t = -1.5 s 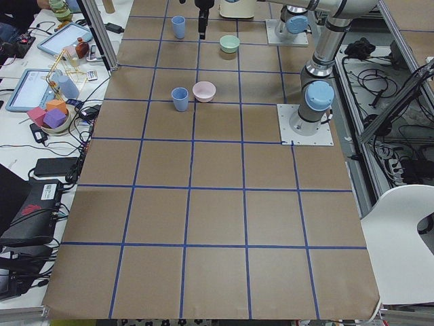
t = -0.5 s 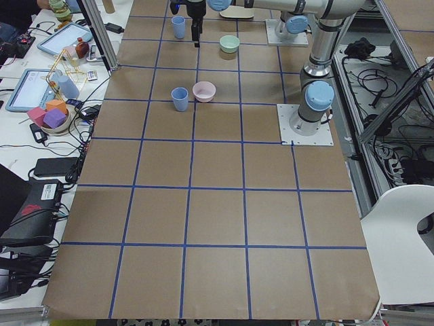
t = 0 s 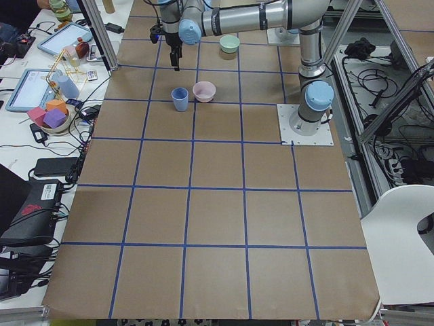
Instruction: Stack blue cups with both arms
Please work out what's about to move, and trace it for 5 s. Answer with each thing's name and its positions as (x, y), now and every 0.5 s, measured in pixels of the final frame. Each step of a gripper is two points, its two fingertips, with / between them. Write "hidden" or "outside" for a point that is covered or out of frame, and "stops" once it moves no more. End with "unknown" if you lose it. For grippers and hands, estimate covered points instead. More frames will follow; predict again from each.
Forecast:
blue cup: (180, 99) (179, 93) (178, 88) (182, 82) (201, 74) (220, 66) (234, 60) (236, 60) stops
left gripper: (176, 71)/(176, 67) (177, 73)/(177, 70) (177, 76)/(177, 73) (182, 76)/(182, 73) (201, 68)/(201, 66) (219, 60)/(219, 58) (231, 53)/(230, 50) (222, 46)/(222, 43) (213, 40)/(213, 37) (205, 41)/(204, 38) (198, 50)/(198, 46)

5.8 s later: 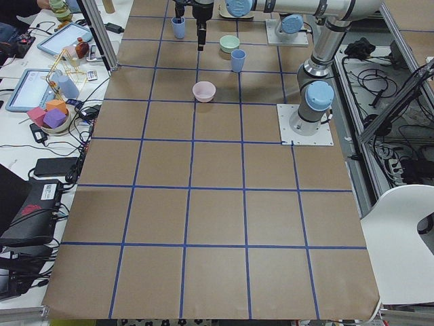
blue cup: (178, 27) (178, 23) (191, 25) (211, 32) (229, 37) (231, 38) (234, 39) (235, 41) (235, 46) (238, 51) (239, 54)
right gripper: (179, 22)/(179, 19) (179, 17)/(179, 15) (192, 20)/(192, 17) (212, 26)/(212, 23) (229, 31)/(229, 29) (231, 32)/(231, 29) (234, 33)/(234, 30) (235, 36)/(235, 33) (235, 39)/(235, 36) (236, 41)/(236, 37) (237, 42)/(237, 38)

